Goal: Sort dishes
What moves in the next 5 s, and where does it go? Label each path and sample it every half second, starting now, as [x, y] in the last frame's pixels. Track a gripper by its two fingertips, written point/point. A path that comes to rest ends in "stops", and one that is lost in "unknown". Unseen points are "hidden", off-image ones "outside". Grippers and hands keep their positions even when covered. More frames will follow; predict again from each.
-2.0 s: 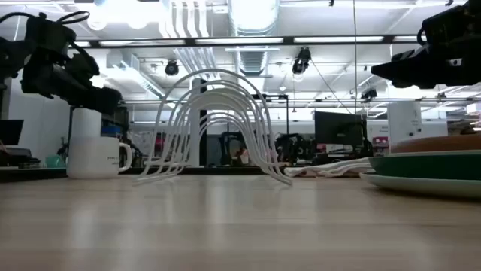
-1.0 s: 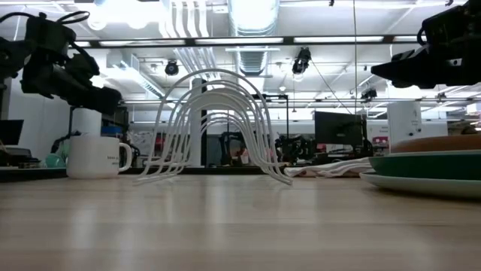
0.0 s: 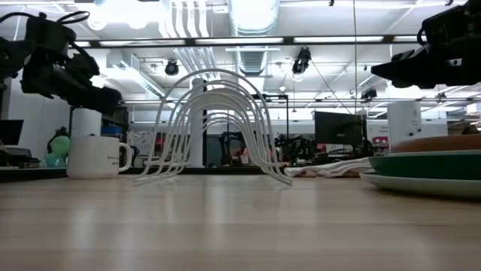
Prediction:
robot's left gripper: [101, 103]/[101, 103] [101, 103]/[101, 103] [101, 103]/[101, 103] [101, 103]/[101, 103] [101, 103]/[101, 103] [101, 103]/[101, 103] [119, 91]/[119, 91] [127, 16]/[127, 16] [129, 20]/[129, 20] [132, 28]/[132, 28] [133, 32]/[133, 32]
robot's right gripper: [372, 69]/[372, 69] [372, 69]/[372, 69] [372, 69]/[372, 69] [372, 69]/[372, 69] [372, 69]/[372, 69] [372, 69]/[372, 69] [372, 69]/[372, 69] [372, 67]/[372, 67] [366, 61]/[366, 61] [369, 91]/[369, 91] [379, 115]/[376, 116]

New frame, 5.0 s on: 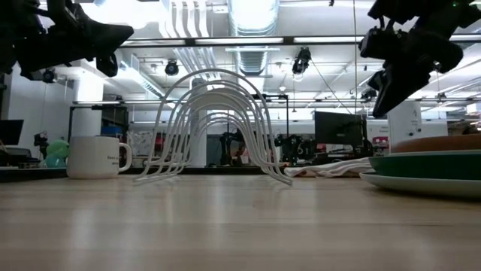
brown divided plate: [453, 149] [453, 149] [453, 149] [448, 142] [437, 136] [435, 143] [441, 149] [447, 155] [448, 156] [439, 137] [433, 149]
robot's left gripper: [133, 32]/[133, 32] [136, 38]/[136, 38] [140, 45]/[140, 45] stops
robot's right gripper: [379, 115]/[376, 116] [394, 133]/[386, 134] [401, 152]/[393, 152] [400, 157]/[398, 157] [391, 147]/[391, 147] [415, 129]/[415, 129] [403, 133]/[397, 132] [408, 139]/[402, 138] [408, 152]/[401, 150] [406, 163]/[404, 162] [409, 148]/[409, 148]

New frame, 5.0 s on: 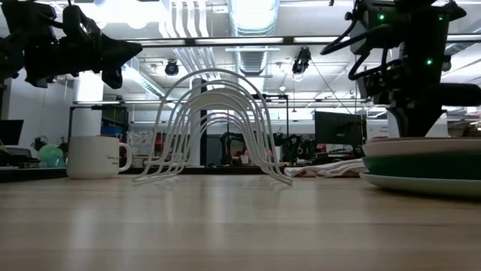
brown divided plate: [433, 149] [433, 142] [378, 92] [322, 43] [274, 28] [251, 40] [243, 51] [240, 66] [238, 81] [237, 97] [240, 115]
robot's right gripper: [409, 148]/[409, 148] [415, 131]/[415, 131] [403, 102]/[403, 102] [343, 11]/[343, 11] [311, 22]/[311, 22] [291, 26]/[291, 26] [284, 35]/[284, 35] [279, 47]/[279, 47] [277, 62]/[277, 62] [279, 82]/[279, 82] [278, 94]/[280, 93]

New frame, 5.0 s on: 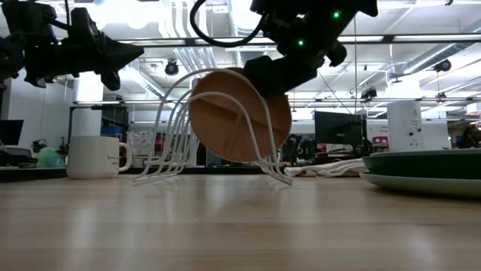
brown divided plate: [240, 115] [239, 122] [238, 129] [235, 132] [231, 134] [227, 135] [218, 135] stops
robot's left gripper: [144, 51]/[144, 51] [144, 51]/[144, 51] [144, 51]/[144, 51] [144, 51]/[144, 51] [144, 51]/[144, 51] [144, 51]/[144, 51] [144, 51]/[144, 51] [144, 51]/[144, 51] [144, 52]/[144, 52] [146, 55]/[146, 55] [148, 62]/[148, 62]
robot's right gripper: [278, 94]/[280, 93] [273, 91]/[279, 88] [262, 88]/[274, 85] [251, 72]/[267, 69] [304, 90]/[308, 90] [281, 112]/[281, 112] [264, 104]/[264, 104] [263, 96]/[263, 96] [324, 79]/[324, 79] [400, 103]/[401, 103] [456, 140]/[461, 139]

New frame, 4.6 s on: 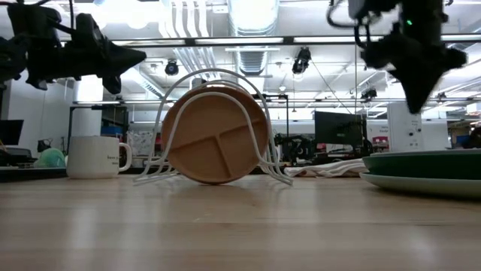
robot's right gripper: [416, 113]/[418, 113] [457, 141]/[462, 140] [464, 151]/[471, 148] [465, 152]/[471, 150] [442, 155]/[443, 155] outside outside outside outside outside outside

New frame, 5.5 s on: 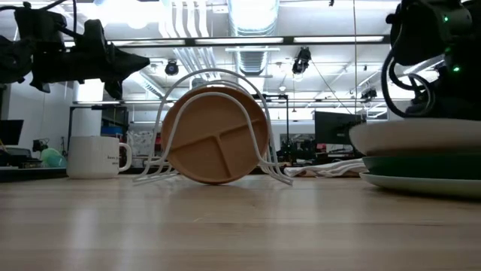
white plate: [437, 139] [431, 140] [424, 142] [426, 145] hidden [450, 152] [446, 140] [431, 150] [417, 138] [379, 104] [334, 70]
dark green plate: [456, 166] [456, 166] [453, 166] [452, 166] [452, 166] [452, 166] [452, 166] [448, 166] [436, 167] stops
pale green plate: [460, 185] [460, 185] [460, 185] [460, 185] [460, 185] [460, 185] [460, 185] [457, 185] [448, 186] stops
robot's right gripper: outside outside outside outside outside outside outside outside [458, 120]/[458, 120] [421, 75]/[421, 75] [350, 29]/[350, 29]

